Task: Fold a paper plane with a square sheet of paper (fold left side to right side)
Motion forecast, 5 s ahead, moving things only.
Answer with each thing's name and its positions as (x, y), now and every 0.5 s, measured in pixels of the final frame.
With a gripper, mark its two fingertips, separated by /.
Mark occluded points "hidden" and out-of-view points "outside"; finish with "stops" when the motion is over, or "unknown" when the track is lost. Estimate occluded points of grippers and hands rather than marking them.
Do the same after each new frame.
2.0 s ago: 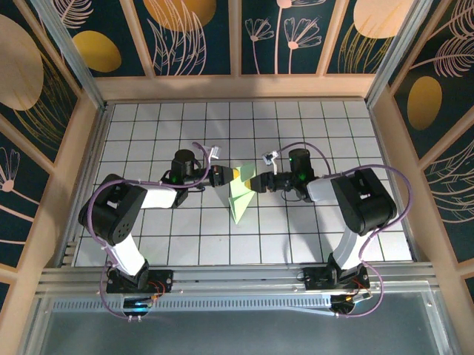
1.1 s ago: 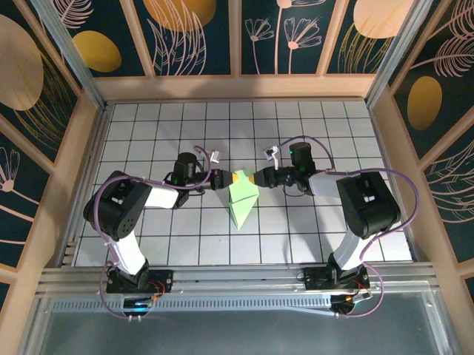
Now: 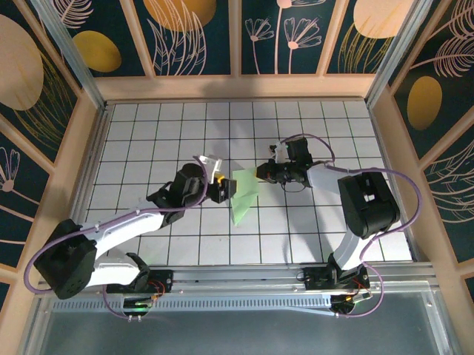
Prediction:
green folded paper: (244, 192) (244, 193) (244, 193) (244, 194) (244, 194) (245, 194) (247, 193) (250, 198) (250, 193) (255, 192) (255, 193)
robot's left gripper: (224, 178)/(236, 182) (244, 203)/(258, 211) (240, 208)/(254, 216) (238, 209)/(249, 215) (239, 208)/(246, 212) (239, 207)/(241, 209) (240, 206)/(240, 206) (250, 207)/(250, 207) (249, 207)/(249, 207) (255, 206)/(255, 206) (257, 207)/(257, 207)
robot's right gripper: (254, 175)/(255, 175) (256, 175)/(256, 175) (256, 176)/(256, 176) (256, 176)/(256, 176) (256, 177)/(256, 177) (256, 177)/(256, 177) (262, 176)/(266, 178) (288, 166)/(296, 170) (284, 180)/(292, 184) (271, 178)/(278, 182) (262, 183)/(269, 186)

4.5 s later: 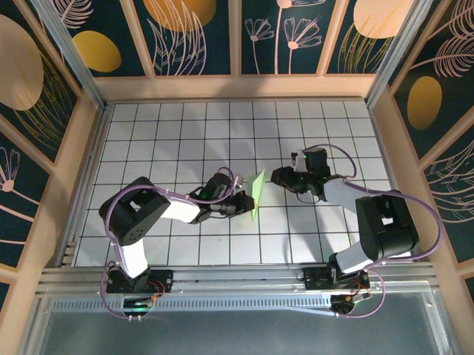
robot's left gripper: (255, 206)/(255, 206) (257, 207)/(257, 207) (257, 208)/(257, 208) (256, 209)/(256, 209) (256, 209)/(256, 209) (255, 209)/(258, 207) (249, 202)/(254, 198) (251, 197)/(253, 196) stops
robot's right gripper: (271, 178)/(277, 182) (262, 183)/(269, 186) (259, 187)/(265, 190) stops

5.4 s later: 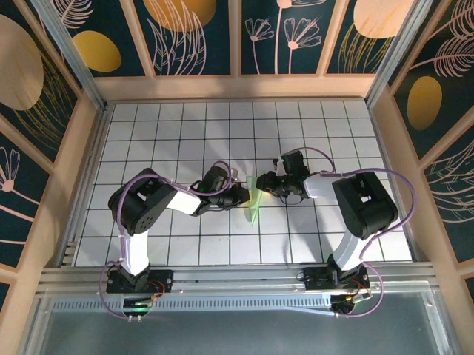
robot's left gripper: (250, 197)/(250, 197) (250, 197)/(250, 197) (250, 197)/(250, 197) (250, 197)/(250, 197) (249, 197)/(250, 197) (243, 188)/(244, 187) (257, 200)/(257, 200) (256, 204)/(256, 204) (255, 209)/(255, 208) stops

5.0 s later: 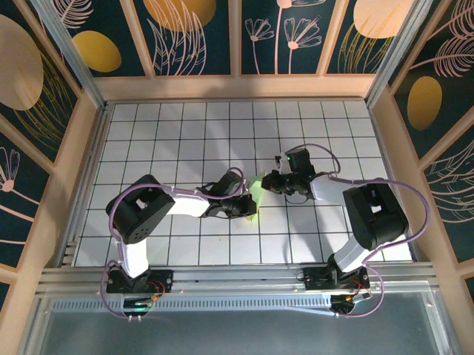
robot's right gripper: (261, 185)/(262, 185) (257, 192)/(257, 193) (260, 187)/(260, 187) (267, 172)/(267, 172) (273, 167)/(273, 167) (256, 193)/(256, 193) (253, 200)/(253, 200) stops

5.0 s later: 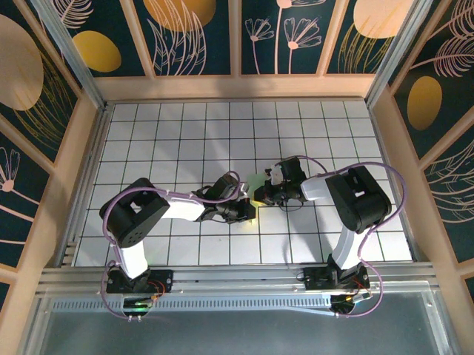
robot's left gripper: (256, 216)/(256, 216) (255, 219)/(255, 219) (253, 221)/(253, 221) (248, 225)/(249, 225) (257, 212)/(258, 212) (254, 216)/(254, 216) (254, 216)/(254, 216) (256, 211)/(256, 211) (258, 206)/(258, 206) (258, 208)/(258, 208) (257, 215)/(257, 215)
robot's right gripper: (253, 200)/(253, 200) (253, 200)/(253, 200) (253, 200)/(253, 200) (253, 200)/(253, 200) (253, 200)/(253, 200) (253, 200)/(253, 200) (256, 184)/(256, 184) (258, 187)/(258, 188) stops

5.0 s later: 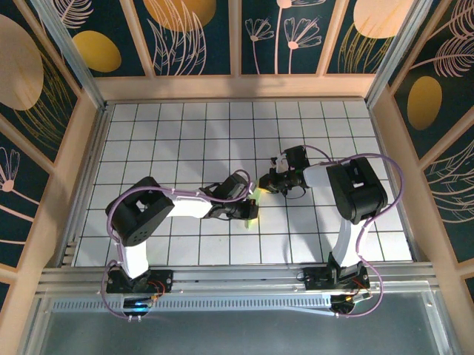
green folded paper: (253, 199) (252, 201) (251, 201) (251, 201) (251, 200) (251, 198) (251, 196) (251, 197) (250, 198) (253, 198) (253, 188)
robot's left gripper: (257, 215)/(257, 215) (255, 218)/(255, 218) (254, 219)/(254, 219) (253, 223)/(253, 223) (253, 227)/(253, 227) (250, 234)/(250, 234) (250, 234)/(250, 234) (229, 200)/(229, 200) (213, 187)/(213, 187) (210, 189)/(210, 189) (205, 184)/(205, 184)
robot's right gripper: (258, 188)/(258, 188) (258, 188)/(258, 188) (258, 188)/(258, 188) (258, 188)/(258, 188) (258, 188)/(258, 188) (258, 188)/(258, 188) (258, 185)/(258, 185) (260, 168)/(271, 171) (247, 189)/(262, 190) (250, 193)/(259, 193) (257, 183)/(257, 183)

